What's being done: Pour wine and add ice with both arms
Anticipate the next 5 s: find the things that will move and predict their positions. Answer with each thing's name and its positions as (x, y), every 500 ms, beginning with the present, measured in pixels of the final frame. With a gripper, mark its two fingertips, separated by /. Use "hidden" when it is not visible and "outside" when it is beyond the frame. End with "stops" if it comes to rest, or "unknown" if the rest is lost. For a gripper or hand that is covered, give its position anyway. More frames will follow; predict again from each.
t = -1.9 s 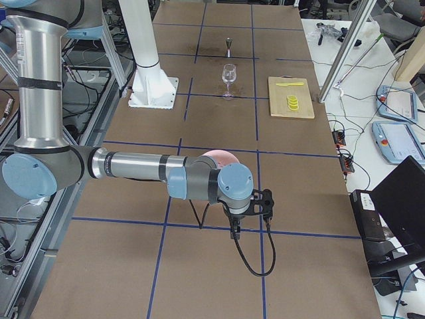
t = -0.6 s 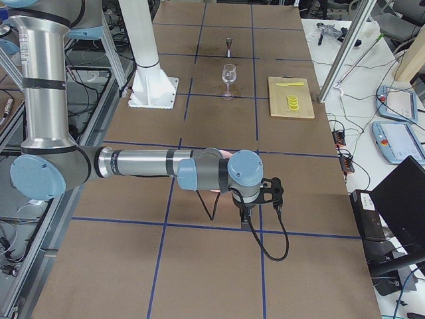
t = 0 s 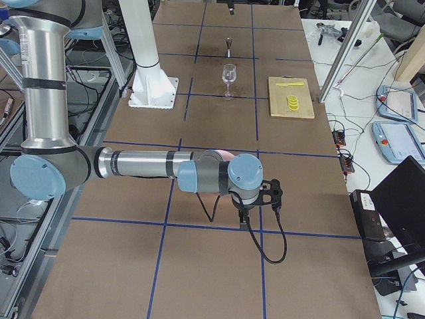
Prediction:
robot's left gripper: (230, 12)/(230, 17) (222, 22)/(222, 26) (214, 32)/(215, 38) (215, 36)/(216, 43) (219, 42)/(221, 49) (222, 42)/(223, 48) (224, 42)/(224, 49) (224, 44)/(225, 52) (225, 45)/(226, 52) (225, 48)/(226, 55) (226, 49)/(227, 55)
robot's right gripper: (243, 197)/(244, 222) (243, 191)/(243, 216) (243, 187)/(244, 212) stops

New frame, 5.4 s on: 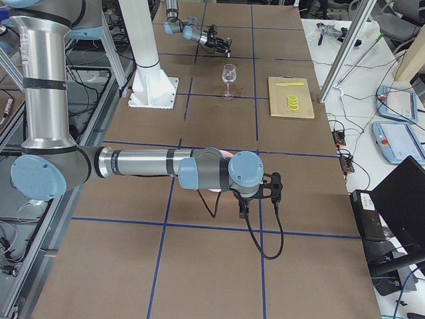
steel jigger: (228, 47) (228, 47) (229, 46) (232, 41) (235, 40) (238, 39) (239, 42) (238, 45) (237, 46) (236, 48) (235, 50)
robot's left gripper: (227, 49)/(227, 54) (227, 49)/(228, 53) (228, 50)/(229, 51) (231, 45)/(231, 46) (236, 40)/(236, 42) (239, 42)/(239, 44) (239, 46)/(239, 48) (239, 48)/(239, 50) (238, 49)/(238, 51) (238, 49)/(237, 52) (237, 52)/(235, 55)
robot's right gripper: (244, 185)/(244, 210) (244, 185)/(244, 210) (244, 185)/(244, 210) (245, 184)/(244, 208) (245, 183)/(244, 207) (245, 183)/(244, 207) (245, 182)/(244, 207) (245, 181)/(245, 205) (247, 165)/(246, 188) (244, 148)/(243, 170) (244, 142)/(242, 162)

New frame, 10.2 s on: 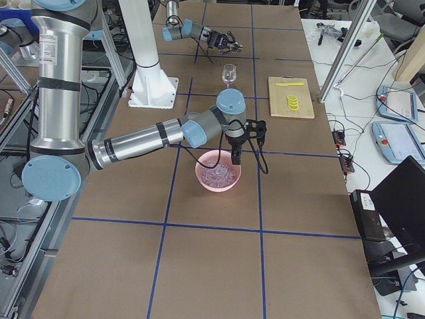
steel jigger: (236, 47) (235, 39) (234, 30) (233, 26) (233, 26) (232, 27) (232, 29) (232, 30) (230, 34) (229, 39) (227, 43)
clear ice cube: (215, 175) (215, 175) (215, 175) (215, 175) (215, 175) (216, 172) (217, 167) (218, 163) (219, 156) (220, 148) (220, 142)
robot's left gripper: (238, 47)/(236, 51) (235, 36)/(234, 39) (234, 28)/(233, 31) (233, 28)/(232, 31) (233, 28)/(232, 31) (233, 29)/(232, 32) (233, 29)/(232, 32) (233, 32)/(232, 35) (231, 37)/(230, 39) (228, 41)/(227, 43) (227, 47)/(226, 48)
robot's right gripper: (240, 143)/(238, 162) (234, 149)/(232, 167) (223, 155)/(221, 173) (219, 158)/(217, 174) (218, 162)/(216, 178) (218, 167)/(217, 173) (220, 166)/(219, 171) (221, 159)/(220, 164) (222, 147)/(221, 152) (223, 140)/(222, 145) (223, 135)/(223, 141)

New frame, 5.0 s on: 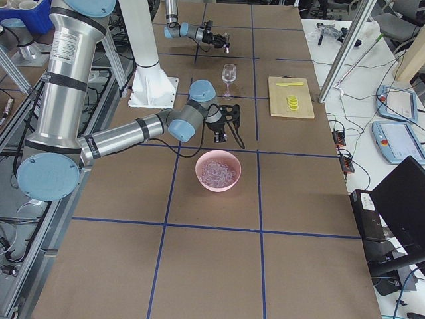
clear ice cube: (220, 142) (220, 141) (220, 141) (220, 141) (220, 141) (220, 139) (222, 123) (225, 107) (227, 91) (228, 80) (229, 69)
robot's left gripper: (227, 46)/(226, 48) (227, 48)/(226, 50) (227, 49)/(226, 51) (226, 49)/(226, 51) (226, 49)/(226, 51) (227, 48)/(225, 52) (225, 46)/(222, 54) (224, 46)/(220, 53) (219, 45)/(215, 51) (211, 43)/(207, 48) (204, 42)/(201, 47)
robot's right gripper: (223, 136)/(223, 141) (223, 135)/(223, 140) (223, 134)/(223, 140) (223, 135)/(223, 140) (223, 134)/(223, 140) (224, 131)/(224, 136) (226, 116)/(226, 122) (230, 98)/(229, 104) (230, 83)/(230, 88) (234, 70)/(233, 76) (232, 61)/(232, 66)

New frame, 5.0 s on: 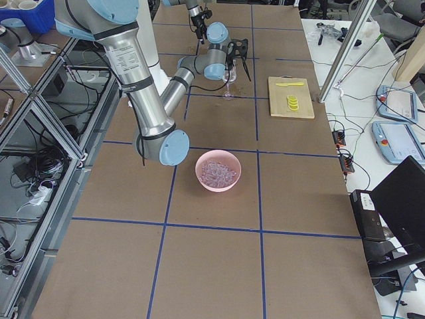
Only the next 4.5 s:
clear ice cube: (229, 69) (226, 68) (224, 68) (225, 68) (226, 71) (228, 76) stops
robot's left gripper: (205, 42)/(201, 47) (205, 38)/(202, 42) (204, 35)/(202, 39) (205, 34)/(202, 38) (209, 27)/(206, 31) (222, 15)/(218, 20) outside/(239, 6) outside/(244, 1) outside/(240, 1) outside/(238, 2)
robot's right gripper: (233, 61)/(232, 66) (226, 61)/(226, 66) (228, 61)/(227, 65) (229, 57)/(228, 66) (229, 52)/(227, 68) (237, 64)/(235, 80) (241, 93)/(243, 107) (251, 124)/(257, 139) (248, 164)/(255, 183) (245, 186)/(249, 208)

